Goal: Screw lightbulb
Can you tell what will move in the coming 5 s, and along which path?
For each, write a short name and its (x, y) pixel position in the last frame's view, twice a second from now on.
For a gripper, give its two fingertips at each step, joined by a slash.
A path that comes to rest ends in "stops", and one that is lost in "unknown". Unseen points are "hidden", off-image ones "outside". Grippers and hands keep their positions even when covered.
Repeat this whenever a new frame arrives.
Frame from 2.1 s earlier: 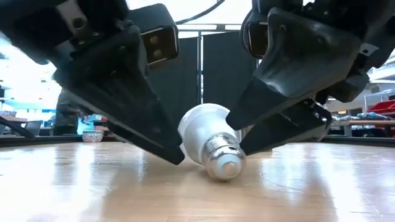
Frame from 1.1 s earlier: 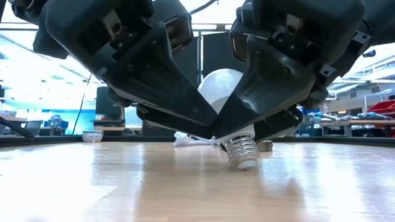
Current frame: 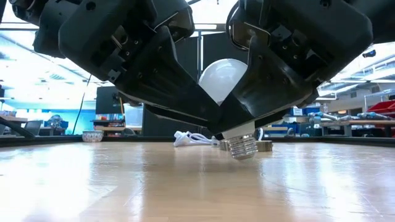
white light bulb: (230, 105) (231, 105) (231, 105) (229, 100) (229, 98) (230, 96) (230, 95) (230, 97) stops
robot's left gripper: (222, 129)/(224, 124) (223, 129)/(226, 124) (223, 129)/(226, 124) (217, 114)/(220, 106) (216, 116)/(218, 109) (215, 116)/(218, 109) (218, 113)/(220, 104) (218, 113)/(220, 105) (211, 122)/(212, 115) (206, 127)/(206, 121) (205, 124)/(206, 118)
robot's right gripper: (210, 130)/(215, 136) (213, 131)/(218, 135) (214, 130)/(219, 134) (212, 124)/(218, 127) (216, 119)/(220, 123) (216, 119)/(220, 122) (216, 119)/(218, 119) (217, 120)/(218, 119) (218, 122)/(219, 121) (225, 130)/(224, 128) (221, 124)/(218, 121)

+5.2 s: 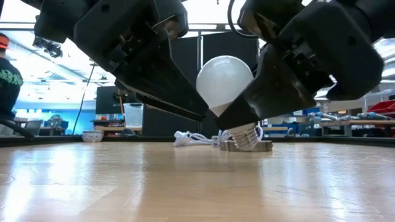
white light bulb: (230, 99) (224, 92) (227, 77) (240, 64) (243, 76) (239, 84) (238, 90) (245, 90) (250, 89) stops
metal lamp base with socket: (246, 132) (246, 132) (246, 132) (246, 132) (246, 132) (246, 132) (247, 132) (254, 132) stops
robot's left gripper: (205, 123)/(207, 119) (202, 128)/(205, 126) (203, 126)/(209, 125) (221, 102)/(231, 101) (222, 111)/(231, 109) (226, 107)/(235, 104) (219, 118)/(227, 117) (229, 100)/(237, 101) (236, 89)/(245, 89) (236, 95)/(242, 96) (236, 96)/(242, 97)
robot's right gripper: (219, 126)/(218, 122) (221, 119)/(220, 113) (217, 93)/(218, 91) (231, 74)/(233, 77) (233, 84)/(235, 87) (235, 80)/(237, 85) (228, 102)/(231, 107) (236, 100)/(238, 104) (237, 103)/(238, 105) (239, 108)/(239, 109) (240, 109)/(240, 109)

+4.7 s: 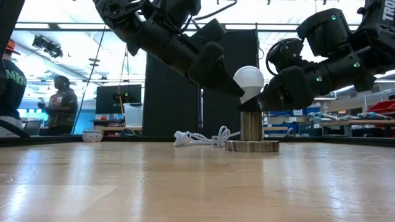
robot's left gripper: (236, 96)/(242, 97) (237, 96)/(243, 96) (240, 90)/(247, 89) (240, 91)/(246, 90) (243, 94)/(249, 94) (242, 94)/(249, 95) (241, 96)/(247, 97) (234, 114)/(238, 115) (247, 131)/(254, 131) (251, 134)/(255, 134) (249, 133)/(254, 133)
robot's right gripper: (239, 108)/(239, 108) (243, 105)/(243, 106) (249, 98)/(247, 99) (247, 102)/(246, 103) (246, 100)/(245, 102) (246, 101)/(245, 102) (248, 103)/(247, 104) stops

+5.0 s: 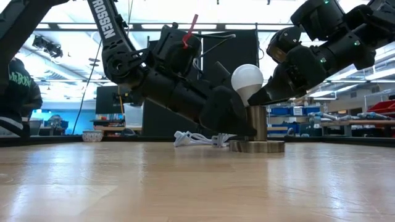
white light bulb: (249, 86) (249, 87) (251, 86) (256, 86) (259, 86) (261, 86) (264, 86) (265, 86) stops
metal lamp base with socket: (257, 132) (258, 132) (259, 132) (264, 132) (267, 132) (268, 132) (272, 132) (273, 132) stops
robot's left gripper: (249, 133)/(254, 133) (249, 133)/(254, 134) (244, 118)/(249, 119) (238, 106)/(242, 105) (245, 93)/(250, 91) (246, 91)/(251, 90) (248, 88)/(252, 87) (248, 88)/(252, 87) (251, 90)/(256, 89) stops
robot's right gripper: (250, 104)/(248, 106) (251, 105)/(249, 107) (254, 108)/(251, 110) (259, 107)/(255, 108) (262, 104)/(257, 106) (261, 104)/(255, 105) (263, 99)/(256, 101) (262, 94)/(255, 97) stops

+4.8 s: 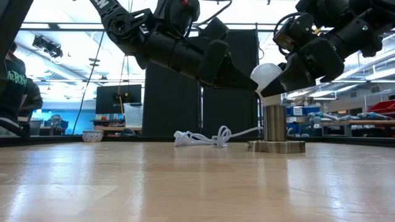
white light bulb: (268, 86) (268, 86) (268, 86) (269, 86) (270, 86) (270, 86) (271, 86) (272, 86) (275, 86) (278, 85) (272, 86)
robot's left gripper: (251, 90)/(256, 89) (248, 99)/(252, 99) (258, 125)/(264, 125) (273, 136)/(281, 137) (277, 131)/(285, 131) (277, 132)/(286, 131) (277, 132)/(286, 131) (277, 132)/(285, 131) (275, 131)/(285, 130) (274, 131)/(283, 130) (272, 130)/(282, 129)
robot's right gripper: (261, 94)/(255, 95) (262, 96)/(256, 97) (262, 96)/(256, 97) (263, 95)/(256, 97) (262, 95)/(256, 97) (262, 95)/(257, 98) (263, 94)/(259, 97) (263, 94)/(261, 97) (266, 94)/(264, 97) (268, 93)/(269, 96) (262, 100)/(266, 102)

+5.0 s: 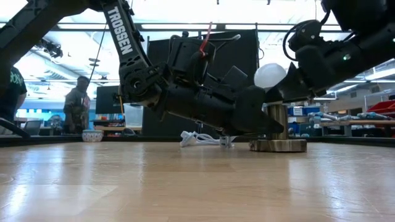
white light bulb: (272, 86) (272, 88) (272, 88) (272, 89) (274, 89) (278, 88) stops
robot's left gripper: (272, 130)/(282, 129) (268, 130)/(279, 129) (264, 129)/(276, 128) (263, 129)/(276, 128) (264, 130)/(276, 129) (264, 132)/(277, 132) (268, 132)/(279, 132) (269, 125)/(287, 126) (278, 129)/(295, 130) (281, 131)/(291, 132) (281, 132)/(291, 132)
robot's right gripper: (262, 100)/(266, 102) (265, 97)/(269, 99) (264, 98)/(270, 101) (265, 102)/(270, 103) (267, 106)/(270, 107) (278, 101)/(277, 102) (282, 92)/(279, 94) (285, 94)/(280, 96) (285, 94)/(280, 96) (287, 94)/(281, 96) (291, 89)/(283, 88)

